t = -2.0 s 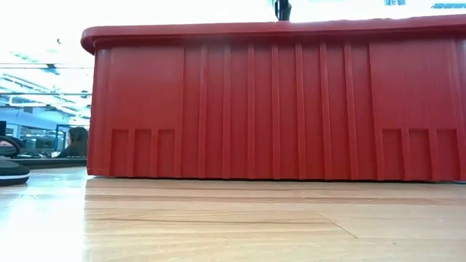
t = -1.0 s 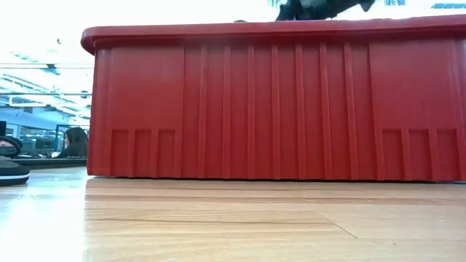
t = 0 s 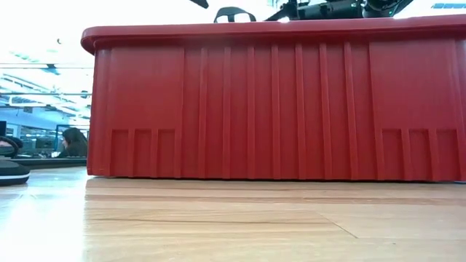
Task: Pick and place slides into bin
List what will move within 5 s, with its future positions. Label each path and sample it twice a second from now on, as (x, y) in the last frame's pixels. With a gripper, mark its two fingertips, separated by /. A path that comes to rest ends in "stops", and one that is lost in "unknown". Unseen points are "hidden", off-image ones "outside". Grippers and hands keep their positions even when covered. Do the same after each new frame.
black slide sandal with white stripe: (236, 25) (238, 22) (238, 19) (239, 17) (237, 19) (223, 20) (214, 18) (231, 14) (248, 12) (255, 11) (260, 14)
left gripper: (206, 8)/(208, 5) (210, 23)/(219, 17) (214, 29)/(223, 20) (217, 28)/(224, 21) (220, 25)/(225, 20) (218, 26)/(224, 21) (214, 25)/(221, 20) (223, 24)/(230, 20) (234, 25)/(241, 21) (236, 23)/(242, 20) (231, 25)/(238, 21)
right gripper: (247, 29)/(253, 26) (249, 25)/(254, 22) (250, 22)/(255, 20) (250, 20)/(256, 17) (249, 22)/(255, 18) (251, 23)/(257, 19) (256, 23)/(264, 19) outside (262, 12)/(270, 7) (264, 14)/(273, 10) (267, 21)/(276, 18)

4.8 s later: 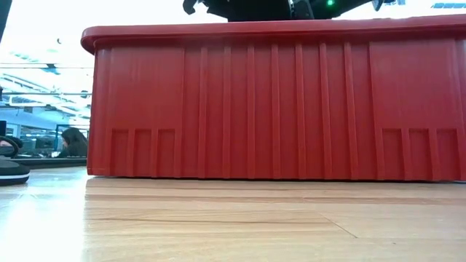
left gripper: (237, 23)/(243, 19) (221, 28)/(229, 25) (213, 27)/(221, 23) (205, 29)/(215, 25) (204, 30)/(214, 26) (205, 30)/(216, 26) (207, 28)/(216, 25) (207, 29)/(217, 25) (208, 30)/(217, 26) (204, 31)/(215, 27) outside
right gripper: (266, 15)/(275, 12) (268, 28)/(277, 25) (271, 56)/(280, 53) (269, 80)/(278, 77) (272, 82)/(280, 79) (275, 79)/(283, 76) (271, 87)/(285, 84) (268, 77)/(289, 74) (264, 68)/(291, 65) (275, 51)/(299, 49) (304, 15)/(314, 14)

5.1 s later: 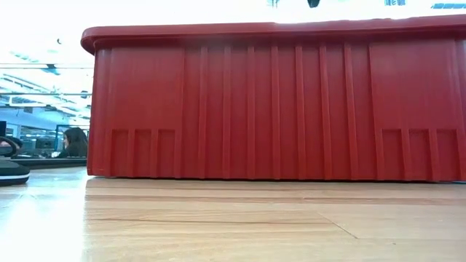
black slide sandal with white stripe: (7, 172) (7, 172) (7, 172) (7, 172) (7, 172) (7, 172) (7, 172) (7, 172) (7, 172) (6, 170) (10, 150)
left gripper: outside outside outside outside outside (42, 24)/(66, 13) (8, 44)/(24, 35) outside outside outside outside
right gripper: (311, 7)/(317, 6) (339, 12)/(346, 11) (348, 10)/(356, 10) (348, 11)/(357, 11) (348, 11)/(357, 11) (349, 14)/(357, 13) (349, 16)/(358, 16) stops

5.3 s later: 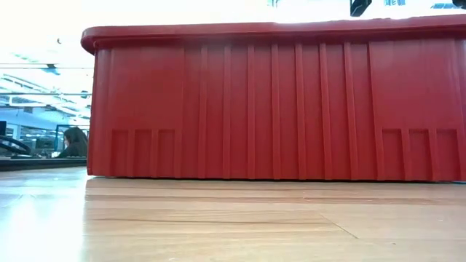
left gripper: outside outside (173, 23)/(181, 22) (202, 66)/(209, 65) (203, 90)/(210, 88) (198, 100)/(206, 99) (191, 106)/(206, 103) (187, 105)/(213, 101) (188, 89)/(214, 85) (172, 44)/(189, 36) (160, 17)/(172, 4)
right gripper: (351, 16)/(359, 16) (356, 20)/(364, 20) (360, 23)/(368, 23) (359, 23)/(368, 23) (359, 23)/(368, 23) (359, 23)/(368, 23) (359, 23)/(368, 23) (359, 23)/(368, 23) (359, 23)/(368, 23) (377, 13)/(386, 14) (400, 8)/(411, 11)

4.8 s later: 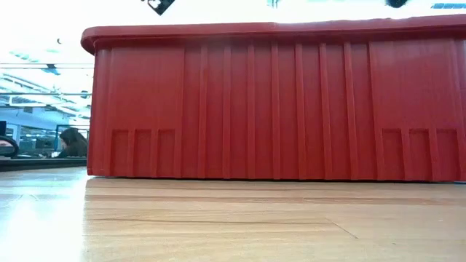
red plastic bin: (281, 102) (280, 102) (278, 103) (277, 103) (277, 103) (277, 103) (271, 103) (263, 102) stops
left gripper: (159, 15)/(171, 3) (160, 20)/(174, 6) (160, 25)/(177, 9) (160, 15)/(175, 1) (147, 9)/(171, 8) (143, 11)/(170, 12) (143, 11)/(170, 12) (145, 5)/(169, 6) (136, 6)/(145, 7) outside (63, 7)/(70, 9)
right gripper: (390, 6)/(399, 7) (414, 11)/(429, 17) (438, 15)/(459, 28) (415, 5)/(420, 4) (392, 24)/(398, 25) (412, 39)/(422, 39) (407, 41)/(417, 42) (399, 37)/(409, 38) (381, 22)/(388, 22) (386, 16)/(393, 14) (385, 32)/(396, 32)

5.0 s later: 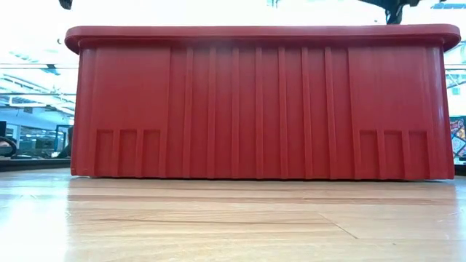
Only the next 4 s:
left gripper: (63, 7)/(70, 9) (81, 10)/(88, 12) (79, 15)/(86, 16) (73, 25)/(84, 25) (68, 36)/(83, 36) (69, 48)/(84, 45) (70, 53)/(84, 48) (73, 56)/(83, 50) (73, 57)/(83, 50)
right gripper: (385, 32)/(396, 32) (381, 34)/(393, 34) (378, 37)/(393, 37) (378, 36)/(392, 36) (378, 34)/(392, 34) (378, 34)/(392, 34) (377, 36)/(393, 36) (377, 41)/(393, 41) (377, 43)/(392, 43)

